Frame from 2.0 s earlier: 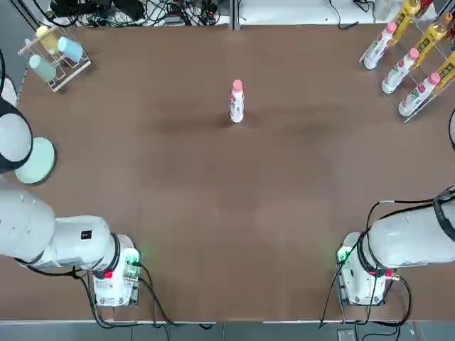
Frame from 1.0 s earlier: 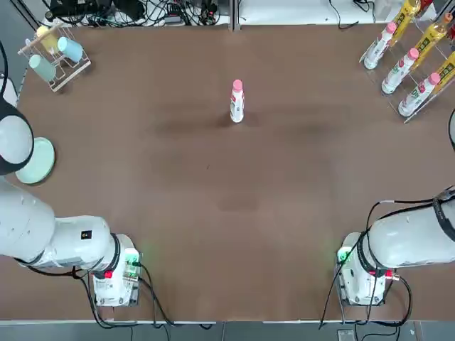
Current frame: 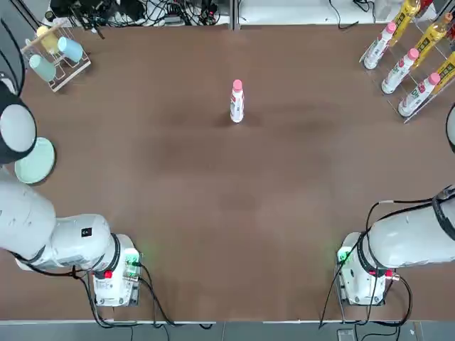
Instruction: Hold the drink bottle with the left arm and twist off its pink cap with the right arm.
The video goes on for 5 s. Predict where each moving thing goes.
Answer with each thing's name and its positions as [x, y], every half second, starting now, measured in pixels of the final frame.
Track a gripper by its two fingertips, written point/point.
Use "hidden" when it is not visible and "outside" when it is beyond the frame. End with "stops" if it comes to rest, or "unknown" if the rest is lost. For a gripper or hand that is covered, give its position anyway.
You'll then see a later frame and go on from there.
left gripper: [104, 38]/[109, 20] [147, 43]/[153, 23] [175, 45]/[179, 25] [188, 51]/[191, 30] [197, 62]/[199, 41] [201, 69]/[202, 48] [206, 76]/[208, 54] [215, 85]/[216, 63] [222, 93]/[223, 70] [224, 100]/[226, 77] [230, 104]/[232, 82]
right gripper: outside outside [356, 6]/[375, 1] [334, 12]/[357, 7] [295, 25]/[318, 22] [262, 45]/[284, 44] [246, 59]/[267, 58] [238, 66]/[260, 65] [229, 78]/[250, 78] [230, 83]/[249, 84] [230, 85]/[249, 85]

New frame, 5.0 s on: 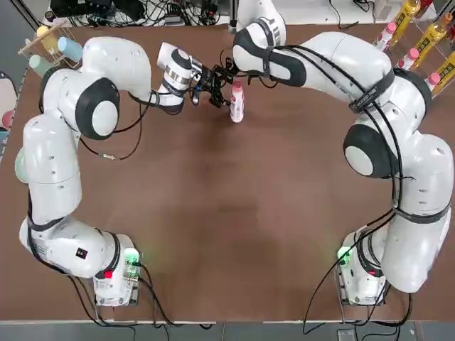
left gripper: [230, 104]/[232, 82] [231, 107]/[233, 85] [231, 111]/[233, 87] [232, 113]/[235, 90] [232, 115]/[235, 92] [234, 117]/[237, 94] [235, 118]/[238, 95] [236, 119]/[239, 97] [237, 116]/[239, 98] stops

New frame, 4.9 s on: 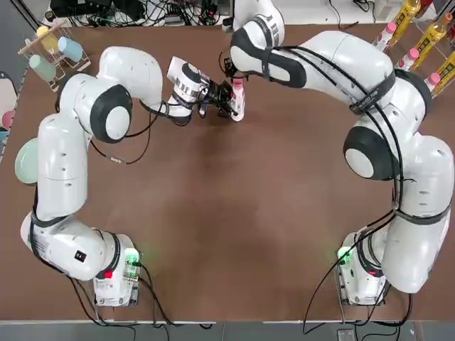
right gripper: [230, 82]/[247, 80] [235, 75]/[251, 69] [232, 79]/[247, 72] [228, 86]/[245, 76] stops

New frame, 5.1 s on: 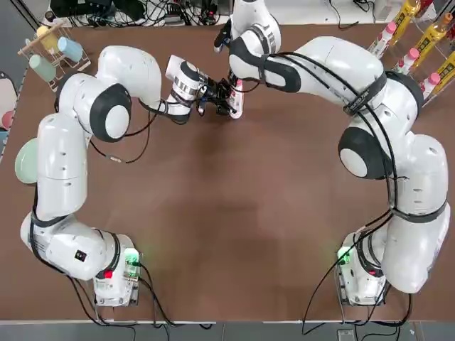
right gripper: [235, 84]/[242, 77] [236, 84]/[242, 76] [236, 84]/[241, 76] [235, 84]/[240, 76] [235, 84]/[240, 76] [235, 84]/[240, 76] [236, 84]/[239, 75] [236, 83]/[236, 74] [236, 82]/[234, 73] [236, 81]/[234, 73] [235, 78]/[232, 69]

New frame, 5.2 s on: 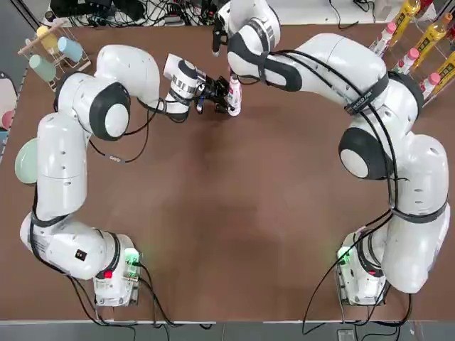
pink bottle cap: [232, 70] [242, 65] [276, 73] hidden hidden hidden [299, 37] stops
left gripper: [235, 109]/[237, 94] [235, 109]/[237, 94] [235, 109]/[237, 94] [235, 109]/[237, 94] [234, 111]/[237, 93] [233, 114]/[236, 92] [228, 110]/[231, 86] [218, 104]/[227, 81] [205, 97]/[217, 77] [194, 91]/[208, 73] [180, 87]/[195, 73]
right gripper: [235, 76]/[231, 67] [245, 72]/[240, 62] [276, 73]/[283, 58] [288, 83]/[297, 66] [289, 86]/[299, 69] [295, 78]/[305, 61] [320, 53]/[329, 37] [359, 24]/[367, 11] [396, 9]/[405, 1] [405, 6]/[413, 0] [404, 7]/[413, 0]

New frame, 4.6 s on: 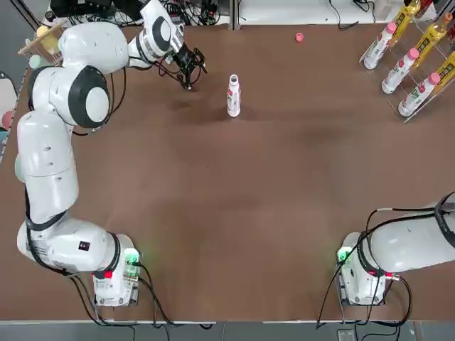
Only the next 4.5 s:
left gripper: [192, 90]/[207, 72] [176, 86]/[192, 73] [159, 80]/[176, 70] [139, 67]/[157, 59] [113, 49]/[134, 39] [82, 32]/[103, 23] [63, 21]/[84, 14] outside outside outside

